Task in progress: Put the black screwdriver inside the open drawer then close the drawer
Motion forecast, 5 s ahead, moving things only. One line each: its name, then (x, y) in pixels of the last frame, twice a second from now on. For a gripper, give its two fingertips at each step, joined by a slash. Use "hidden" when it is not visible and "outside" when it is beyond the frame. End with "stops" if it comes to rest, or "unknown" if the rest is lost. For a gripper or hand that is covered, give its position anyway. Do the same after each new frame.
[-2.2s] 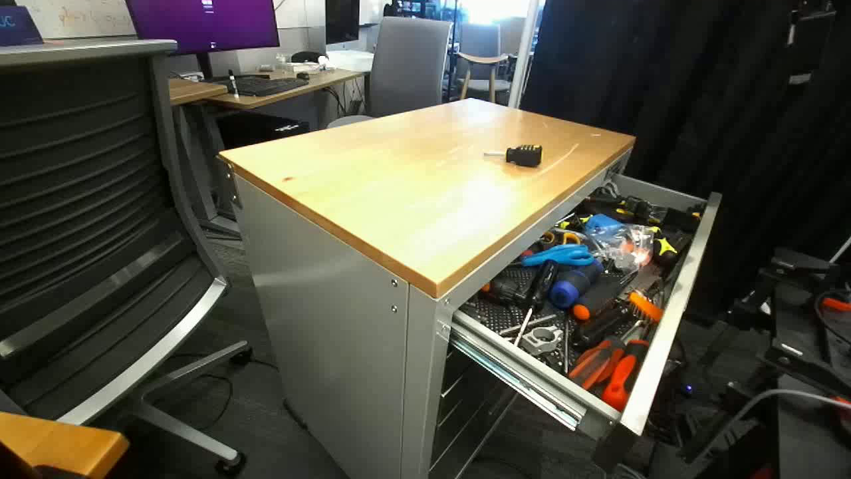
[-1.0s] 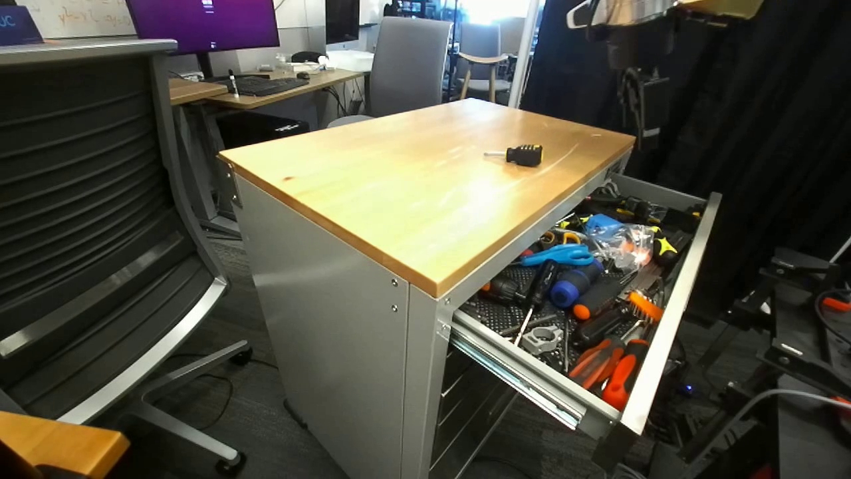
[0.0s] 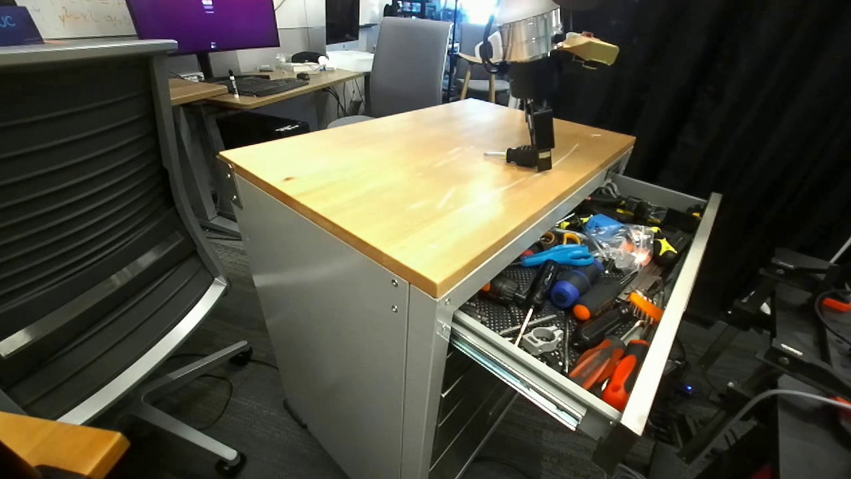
black stubby screwdriver: (519, 156) (519, 156) (550, 161) (584, 167) (629, 194) (638, 229) (638, 236) (635, 234) (618, 229) (600, 223) (590, 218)
metal tool drawer: (601, 287) (601, 287) (601, 287) (601, 287) (601, 287) (601, 287) (601, 287) (598, 286) (580, 279) (563, 272) (550, 266)
gripper: (538, 149)/(545, 170) (530, 154)/(534, 169) (551, 160)/(555, 169) (593, 166)/(603, 173) (642, 194)/(656, 200) (638, 195)/(669, 211) (695, 183)/(716, 204) (743, 210)/(743, 225) (722, 230)/(721, 231) (689, 223)/(689, 225) (652, 216)/(651, 218)

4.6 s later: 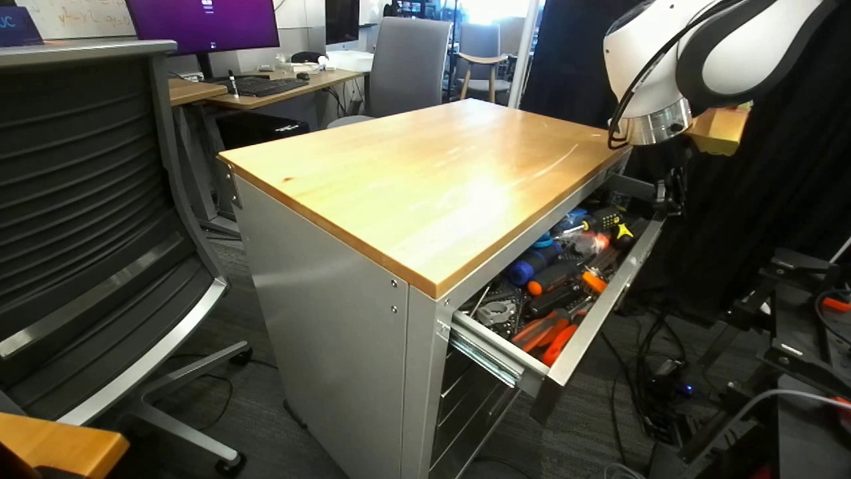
black stubby screwdriver: (597, 222) (588, 216) (582, 213) (581, 213) (581, 213) (581, 213) (581, 213) (580, 214) (578, 216) stops
metal tool drawer: (560, 270) (547, 265) (539, 262) stops
gripper: (679, 221)/(679, 223) (649, 215)/(648, 217) (646, 214)/(645, 216) (646, 214)/(645, 216) (656, 206)/(656, 208) (644, 188)/(642, 203) (613, 192)/(611, 201) (603, 202)/(603, 204) (593, 212)/(592, 213) (591, 210)/(591, 212) (608, 185)/(607, 187)

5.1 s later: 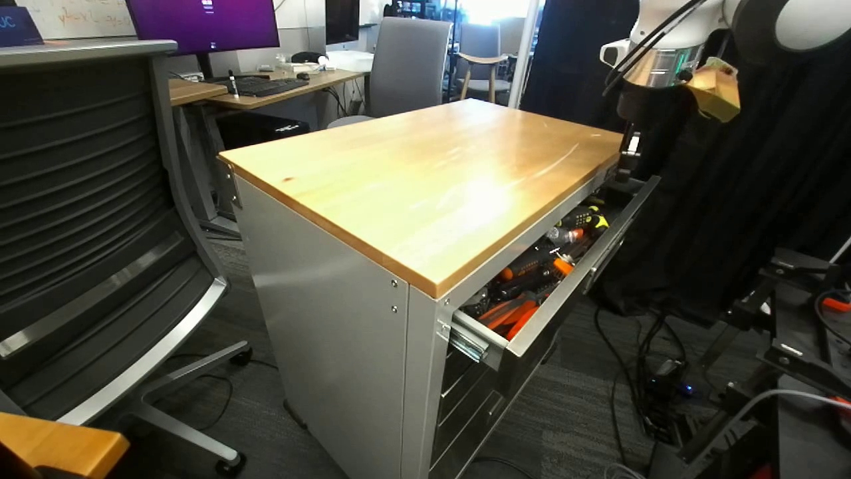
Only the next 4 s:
metal tool drawer: (540, 262) (540, 262) (540, 262) (536, 261) (518, 254) (514, 252) (509, 249) stops
gripper: (621, 180)/(621, 181) (656, 195)/(656, 197) (648, 220)/(649, 222) (641, 225)/(641, 226) (610, 221)/(609, 222) (598, 219)/(596, 220) (595, 211)/(594, 212) (588, 202)/(587, 203) (605, 184)/(603, 190)

